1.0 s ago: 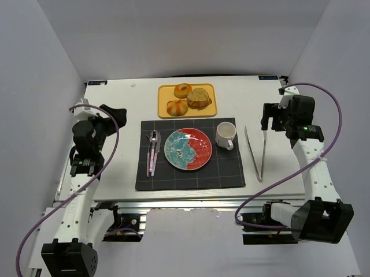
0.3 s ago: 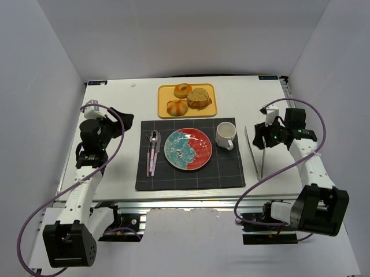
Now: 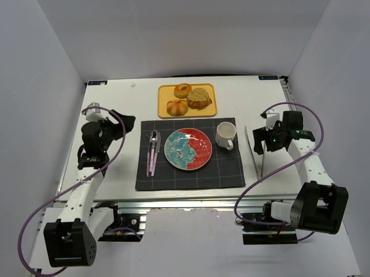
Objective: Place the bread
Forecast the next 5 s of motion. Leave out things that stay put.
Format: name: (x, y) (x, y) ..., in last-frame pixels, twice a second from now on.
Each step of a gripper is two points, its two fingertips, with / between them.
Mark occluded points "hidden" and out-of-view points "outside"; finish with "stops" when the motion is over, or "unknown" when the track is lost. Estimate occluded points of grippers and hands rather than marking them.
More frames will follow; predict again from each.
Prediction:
metal tongs: (257, 153) (257, 153) (257, 153) (258, 148) (249, 100) (223, 94) (212, 97) (211, 101) (210, 102) (210, 102) (212, 98)
bread slice: (197, 99) (197, 99) (197, 99) (197, 99) (197, 99) (197, 99) (197, 99) (197, 99) (197, 100) (196, 99) (193, 89)
robot's right gripper: (255, 150)/(271, 144) (252, 159)/(269, 156) (251, 156)/(266, 154) (257, 150)/(258, 150) (246, 104)/(252, 101) (220, 100)/(225, 93) (210, 102)/(213, 94) (213, 107)/(216, 98) (213, 109)/(216, 100) (215, 107)/(216, 104) (218, 103)/(219, 99)

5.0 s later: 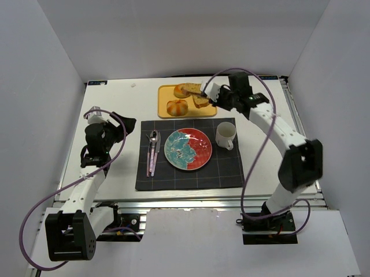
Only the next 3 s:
metal tongs: (212, 98) (211, 134) (209, 140) (208, 146) (230, 115) (267, 134) (266, 141)
bread slice: (193, 89) (189, 130) (186, 140) (184, 149) stops
robot's left gripper: (123, 127)/(134, 119) (123, 126)/(135, 118) (123, 125)/(134, 117) (123, 125)/(134, 117) (125, 124)/(134, 117) (140, 120)/(142, 119) (141, 124)/(150, 119)
robot's right gripper: (218, 103)/(219, 99) (216, 136)/(217, 132) (212, 144)/(212, 138) (212, 150)/(212, 140) (224, 119)/(225, 118) (268, 136)/(269, 136) (259, 141)/(276, 143)

